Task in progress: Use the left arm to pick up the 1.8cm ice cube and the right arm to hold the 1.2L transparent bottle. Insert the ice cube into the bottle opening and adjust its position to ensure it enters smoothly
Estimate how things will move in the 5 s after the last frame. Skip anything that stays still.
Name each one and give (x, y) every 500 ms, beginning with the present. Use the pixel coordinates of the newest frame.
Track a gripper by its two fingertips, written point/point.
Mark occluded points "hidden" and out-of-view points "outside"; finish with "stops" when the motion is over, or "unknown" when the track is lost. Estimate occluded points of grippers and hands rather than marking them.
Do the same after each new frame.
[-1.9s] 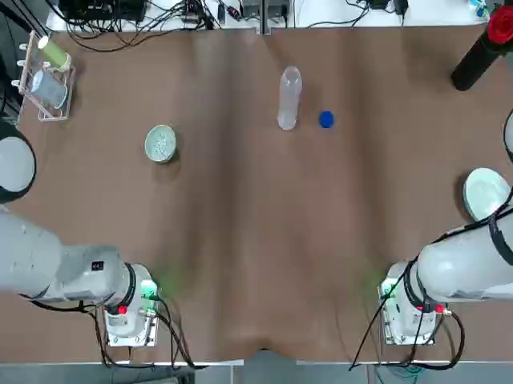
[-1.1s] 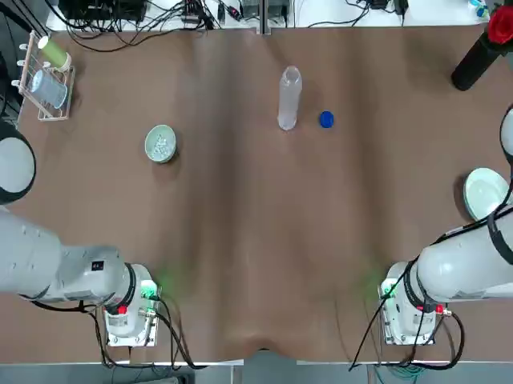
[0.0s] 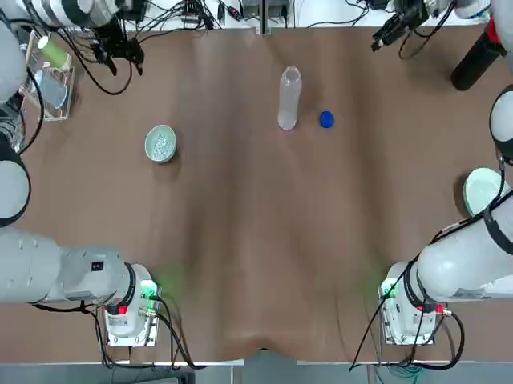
small ice cube: (163, 150) (163, 150) (163, 150) (163, 150) (163, 150) (163, 150) (163, 150) (163, 148) (162, 143) (161, 140) (162, 132)
left gripper: (115, 74)/(141, 74) (134, 105)/(156, 105) (143, 128)/(164, 127) (147, 142)/(168, 141) (150, 146)/(170, 145) (153, 150)/(172, 150) (160, 151)/(167, 150) (160, 149)/(167, 148) (159, 144)/(165, 143) (158, 141)/(164, 140) (159, 133)/(165, 132)
right gripper: (373, 37)/(373, 50) (337, 61)/(341, 79) (308, 81)/(311, 103) (302, 86)/(305, 110) (300, 87)/(301, 111) (297, 88)/(297, 113) stops

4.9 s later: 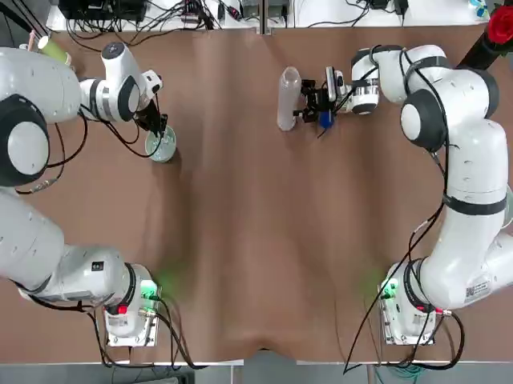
small ice cube: (159, 136) (172, 115) (184, 94) (202, 75) (245, 67) (266, 68) (282, 72) (291, 74) (289, 93) (285, 122) (285, 122)
left gripper: (156, 137)/(163, 136) (168, 116)/(175, 115) (180, 95)/(187, 94) (199, 77)/(205, 75) (241, 68)/(248, 66) (263, 70)/(269, 67) (279, 74)/(285, 71) (288, 76)/(295, 73) (286, 76)/(296, 71) (273, 71)/(291, 63) (249, 58)/(274, 48)

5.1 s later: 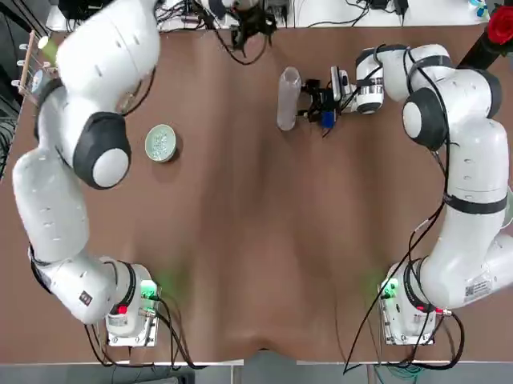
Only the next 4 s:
left gripper: (244, 56)/(271, 46) (186, 33)/(212, 28) outside outside outside outside outside outside outside
right gripper: (300, 89)/(298, 114) (308, 88)/(309, 112) (337, 68)/(343, 86) (366, 51)/(368, 64) (396, 34)/(393, 42) (425, 4)/(423, 14) outside (446, 1)/(444, 9) (446, 0)/(445, 7)

